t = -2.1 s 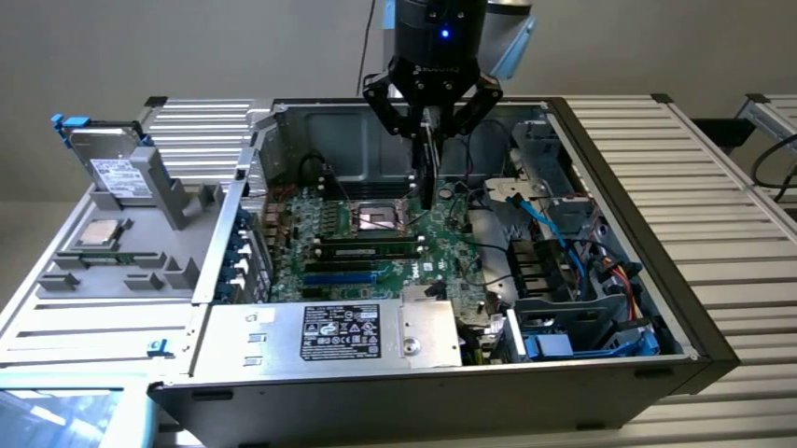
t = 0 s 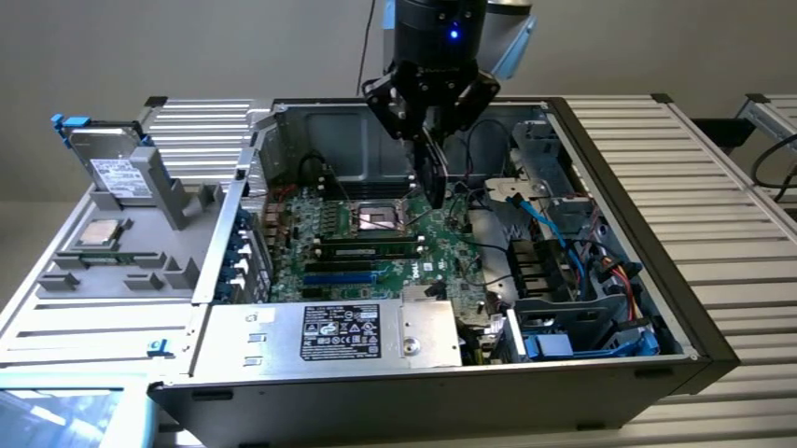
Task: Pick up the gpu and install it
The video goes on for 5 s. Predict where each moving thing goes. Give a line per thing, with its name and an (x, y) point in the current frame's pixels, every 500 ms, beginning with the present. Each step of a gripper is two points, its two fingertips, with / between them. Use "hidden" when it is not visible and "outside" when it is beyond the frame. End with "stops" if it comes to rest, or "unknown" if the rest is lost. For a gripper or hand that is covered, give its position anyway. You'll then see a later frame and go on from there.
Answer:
graphics card: (426, 161) (425, 160) (423, 160) (422, 160) (420, 159) (418, 158) (416, 157) (413, 156) stops

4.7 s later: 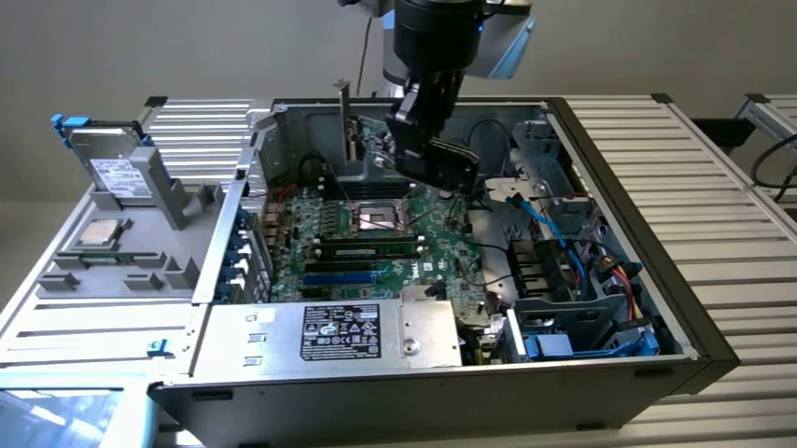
graphics card: (410, 157) (409, 157) (408, 157) (407, 158) (406, 159) (406, 160) (406, 162) (403, 165) (394, 168) (380, 173) (369, 177)
gripper: (424, 158)/(417, 168) (424, 159)/(418, 168) (423, 159)/(418, 170) (422, 160)/(419, 171) (421, 161)/(420, 171) (420, 161)/(420, 172) (419, 162)/(421, 173) (418, 164)/(419, 175) (409, 168)/(410, 179) (395, 173)/(396, 184) (384, 178)/(384, 189)

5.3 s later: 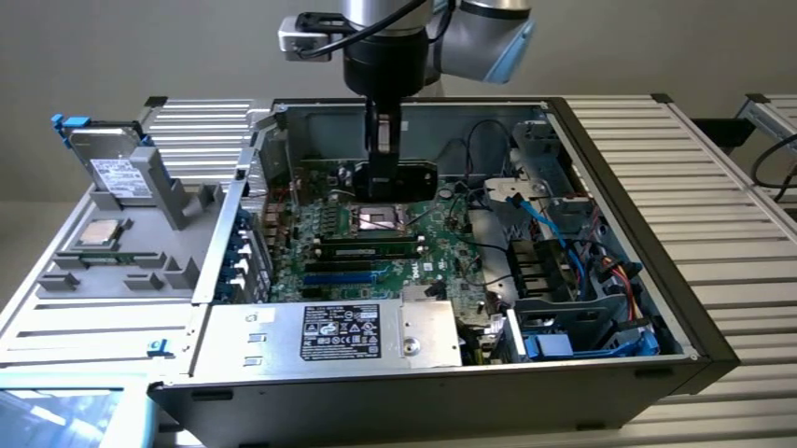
graphics card: (364, 180) (361, 187) (358, 192) (354, 196) (350, 199) (347, 204) (345, 212) (343, 219) (341, 226) (339, 231) (338, 235)
gripper: (380, 181)/(380, 192) (376, 187)/(377, 198) (376, 192)/(376, 203) (375, 195)/(376, 206) (370, 199)/(371, 210) (363, 203)/(363, 214) (363, 208)/(363, 219) (361, 216)/(361, 227) (359, 225)/(359, 236) (358, 232)/(358, 244) (358, 235)/(358, 247)

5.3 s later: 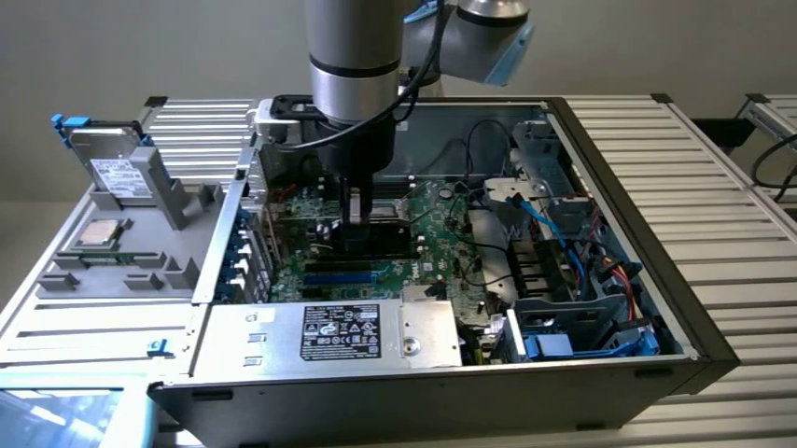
graphics card: (337, 236) (335, 242) (333, 247) (331, 252) (329, 254) (328, 255) stops
gripper: (357, 234)/(357, 246) (354, 242)/(353, 254) (352, 250)/(351, 262) (350, 252)/(350, 265) (349, 253)/(348, 265) (348, 254)/(348, 266) stops

